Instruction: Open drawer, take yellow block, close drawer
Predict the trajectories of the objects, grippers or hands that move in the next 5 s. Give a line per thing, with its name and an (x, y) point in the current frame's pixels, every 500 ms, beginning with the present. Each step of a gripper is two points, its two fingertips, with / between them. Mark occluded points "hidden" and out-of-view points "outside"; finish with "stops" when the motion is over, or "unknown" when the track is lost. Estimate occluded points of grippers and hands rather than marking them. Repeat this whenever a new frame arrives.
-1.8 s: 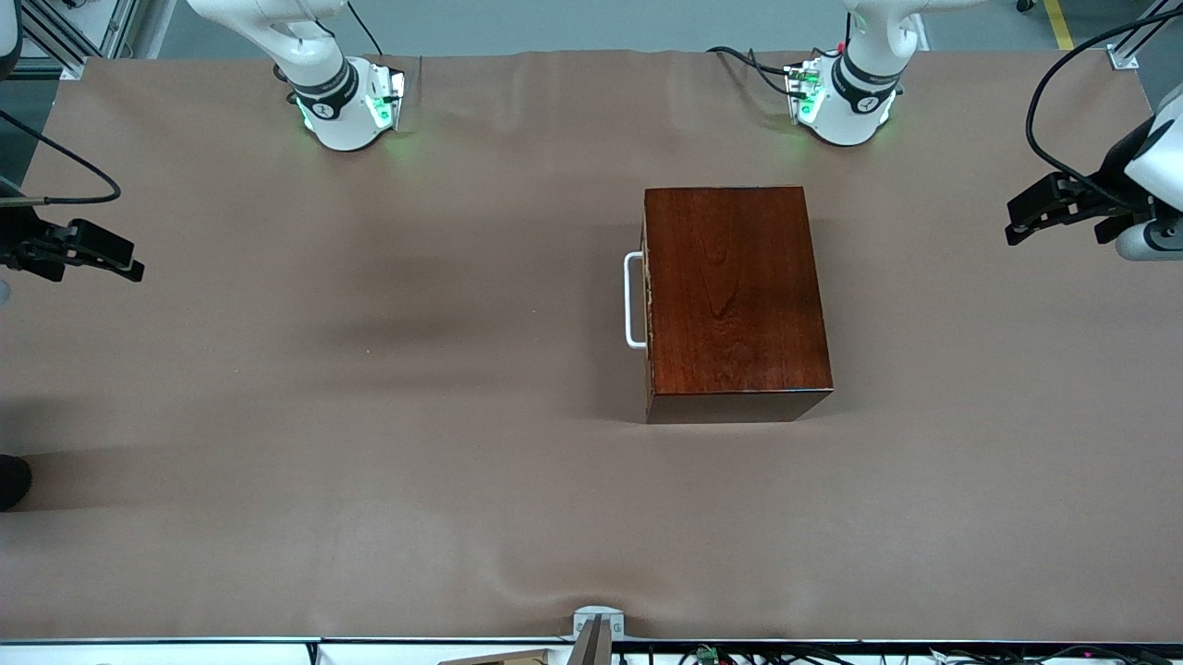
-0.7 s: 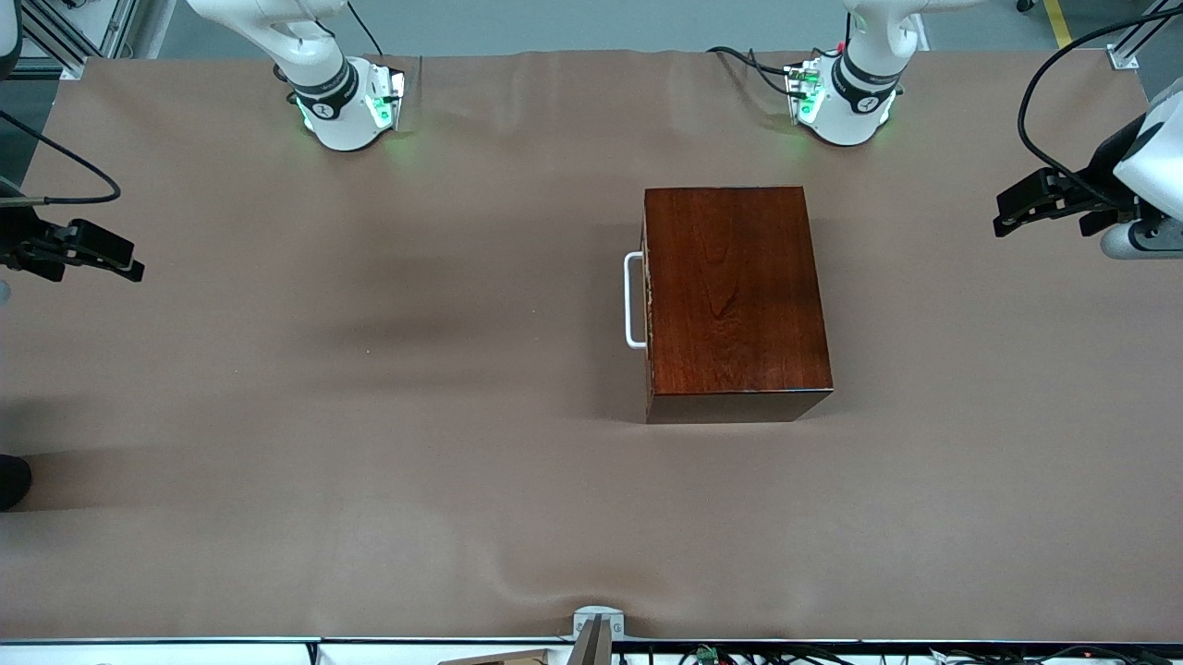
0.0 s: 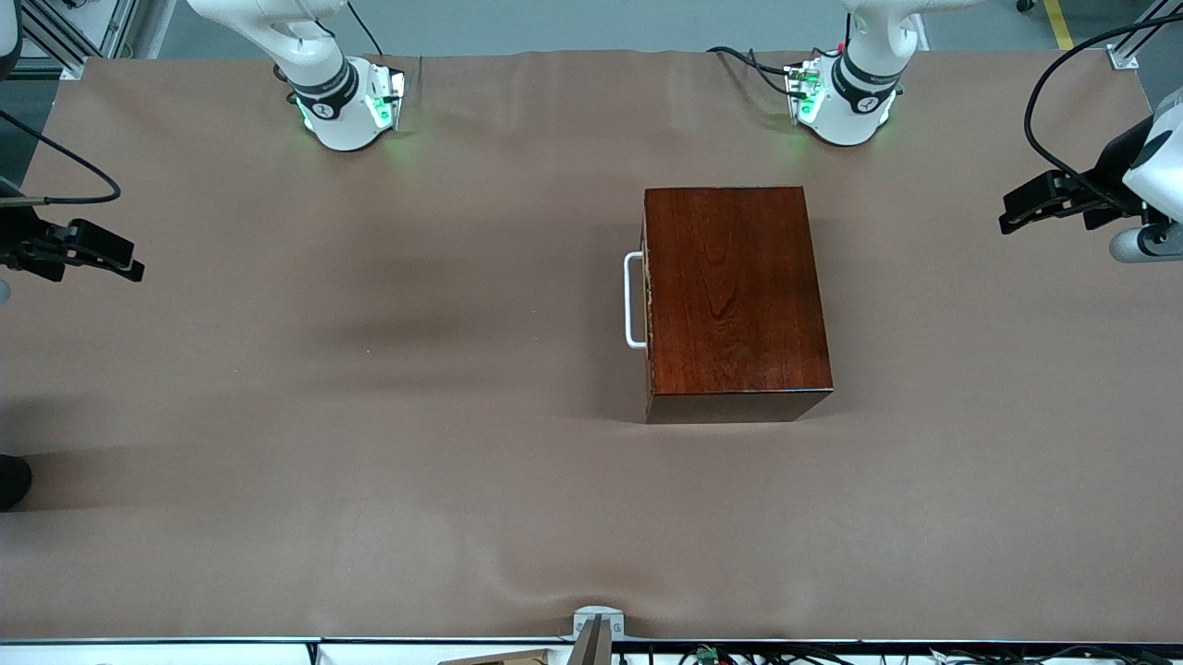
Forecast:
robot's left gripper: (1006, 227)/(1084, 222) (1035, 184)/(1121, 178) (1016, 185)/(1101, 181) (912, 207)/(992, 203) (843, 229)/(919, 229) (803, 227)/(878, 224) (749, 230)/(820, 219) (715, 259)/(783, 244) (667, 269)/(732, 251) (637, 279)/(699, 259) (615, 286)/(674, 267)

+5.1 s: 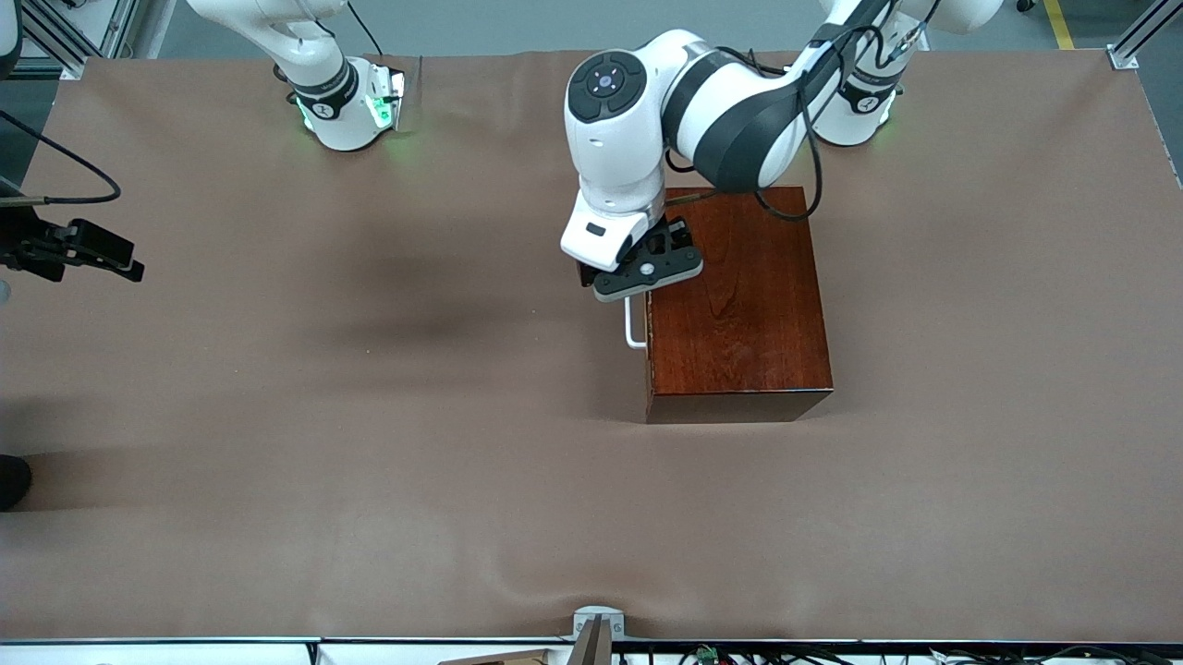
robot's left gripper: (608, 289)/(667, 271) (588, 286)/(645, 271) (585, 286)/(639, 271) (578, 302)/(632, 289) (574, 316)/(629, 307) (566, 316)/(620, 308) (572, 312)/(625, 304) (581, 309)/(632, 301) (581, 305)/(631, 296) (575, 303)/(625, 295) (567, 304)/(617, 297)

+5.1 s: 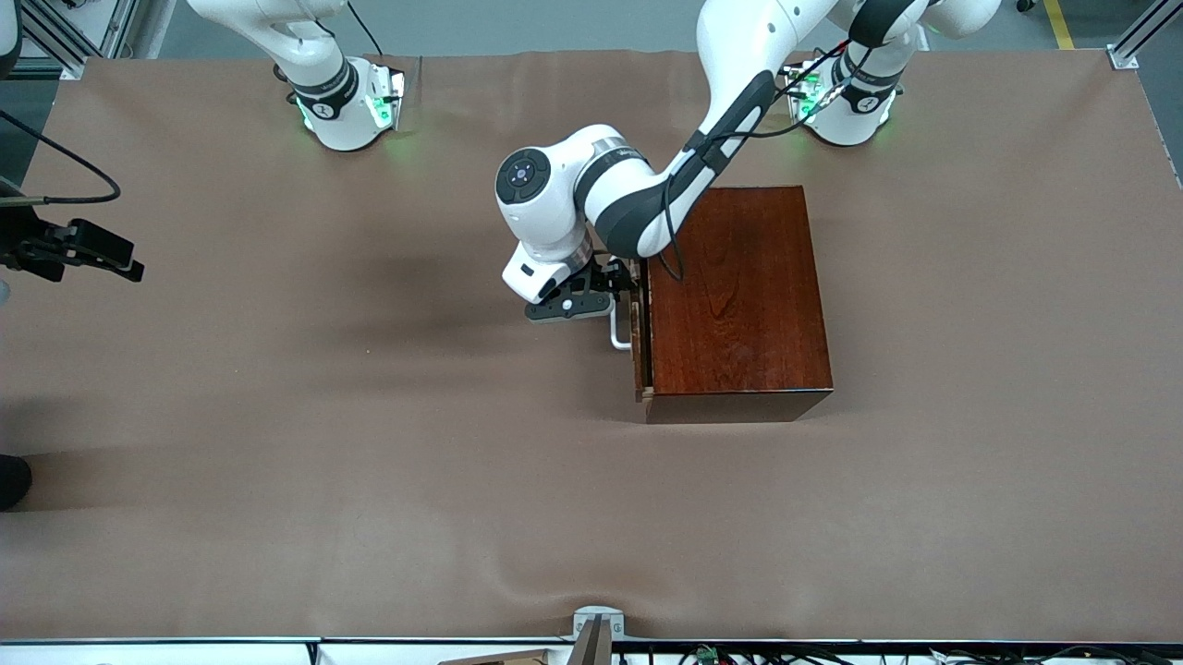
wooden drawer with white handle: (708, 303) (691, 303) (672, 304) (659, 305) (657, 306) (656, 307) (656, 307) (644, 307) (622, 305) stops
yellow block: hidden hidden (653, 347) (649, 347) (646, 347) (645, 347) (645, 347) (634, 349) (611, 348) (604, 347) (602, 347)
robot's left gripper: (565, 304)/(615, 297) (549, 305)/(600, 297) (530, 305)/(581, 299) (512, 306)/(563, 301) (510, 307)/(562, 302) (510, 308)/(562, 303) (509, 311)/(561, 309) (504, 311)/(557, 309) (469, 303)/(522, 306) stops

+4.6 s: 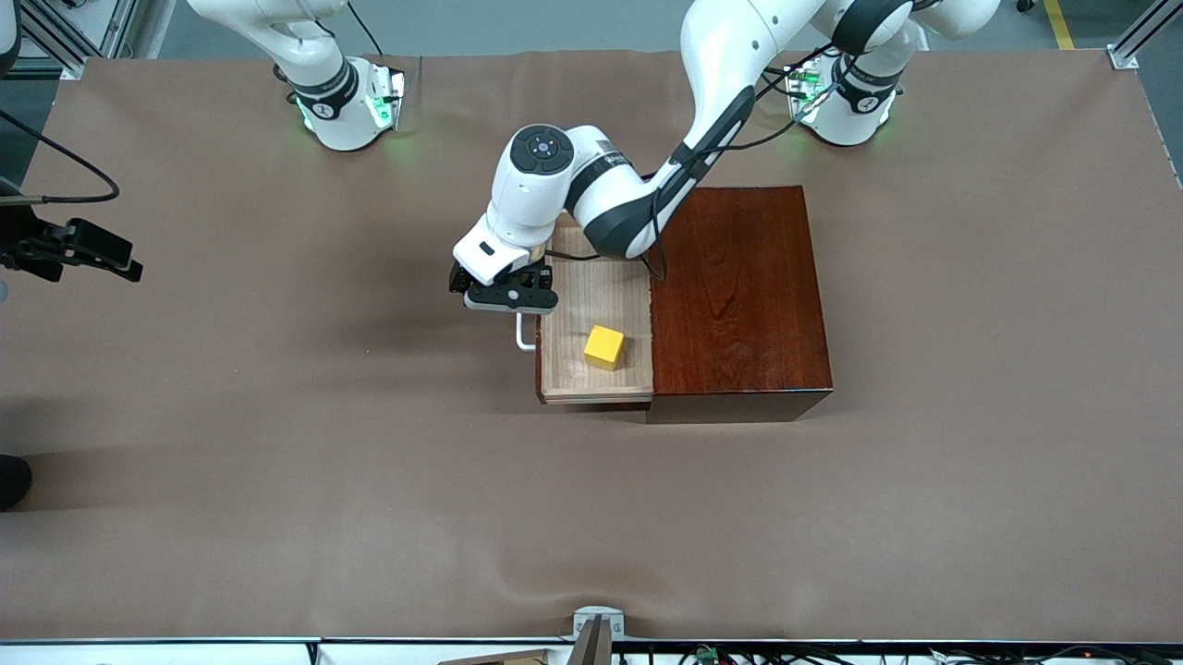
robot's left gripper: (466, 302)/(520, 306) (465, 296)/(518, 301) (477, 293)/(529, 297) (480, 290)/(534, 291) (483, 286)/(543, 286) (615, 354)/(678, 334) (775, 410)/(834, 380) (881, 394)/(949, 372) (985, 327)/(1062, 321) (998, 247)/(1077, 245) (1008, 246)/(1086, 247)
robot's right gripper: (63, 274)/(137, 274) (62, 274)/(136, 274) (62, 274)/(136, 274) (62, 274)/(136, 274) (62, 274)/(136, 274) (78, 276)/(152, 274) (185, 273)/(255, 277) (333, 278)/(393, 302) (447, 258)/(477, 309) (524, 257)/(527, 315) (582, 269)/(572, 323)

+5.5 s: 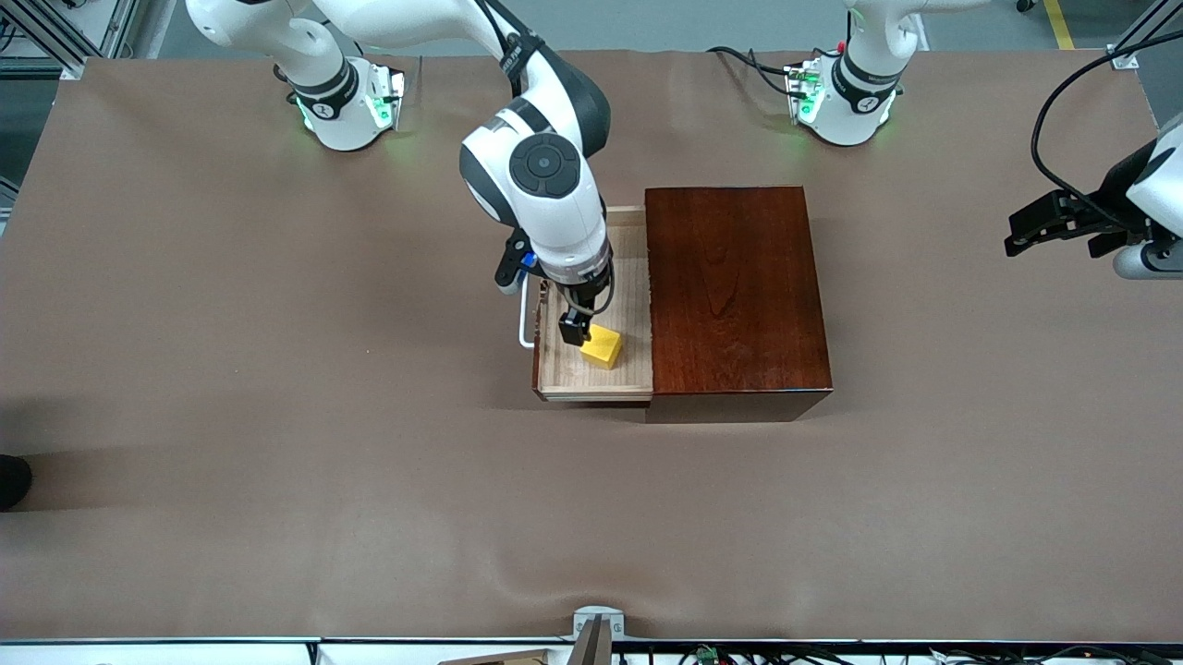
yellow block: (601, 345) (601, 345) (601, 345) (601, 345) (601, 345) (603, 342) (591, 332) (499, 293) (383, 312) (271, 355) (235, 402)
robot's left gripper: (1011, 250)/(1089, 250) (1010, 258)/(1087, 258) (1009, 258)/(1087, 258) (1010, 258)/(1087, 258) (1009, 258)/(1087, 258) (1003, 262)/(1079, 263) (1002, 257)/(1078, 257) (999, 258)/(1074, 256) (989, 267)/(1061, 260) (960, 271)/(1029, 253) (848, 278)/(909, 248)
robot's right gripper: (602, 284)/(584, 335) (609, 297)/(591, 346) (612, 307)/(593, 355) (610, 314)/(591, 362) (610, 315)/(592, 362) (607, 329)/(597, 357) (598, 320)/(588, 350) (497, 272)/(502, 307) (316, 283)/(337, 313) (207, 333)/(234, 349) (218, 397)/(246, 407)

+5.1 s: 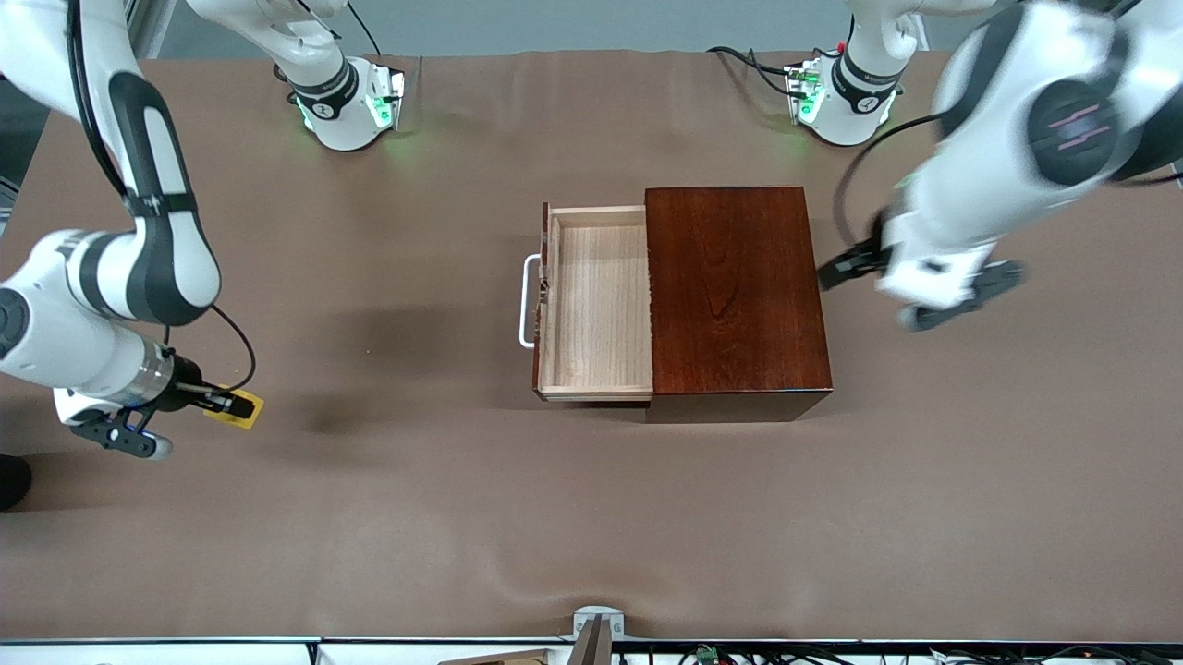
wooden drawer with white handle: (617, 303) (617, 303) (617, 303) (617, 303) (617, 303) (617, 303) (617, 303) (628, 303) (662, 303) (708, 303) (723, 303)
yellow block: (237, 408) (248, 424) (281, 433) (318, 441) (333, 443) stops
robot's left gripper: (828, 281)/(888, 250) (694, 286)/(743, 247) (598, 293)/(633, 247) (540, 292)/(555, 241) (519, 312)/(520, 263) (516, 310)/(519, 263) (526, 312)/(531, 266) (530, 309)/(537, 262) (569, 317)/(573, 268) (620, 329)/(618, 279) (644, 343)/(642, 293)
robot's right gripper: (219, 402)/(247, 411) (226, 417)/(253, 425) (276, 434)/(303, 439) (310, 441)/(337, 445) (319, 439)/(347, 443) (303, 445)/(349, 452) (266, 421)/(317, 428) (184, 350)/(244, 355) (114, 275)/(178, 282) (62, 244)/(134, 253) (63, 260)/(136, 268)

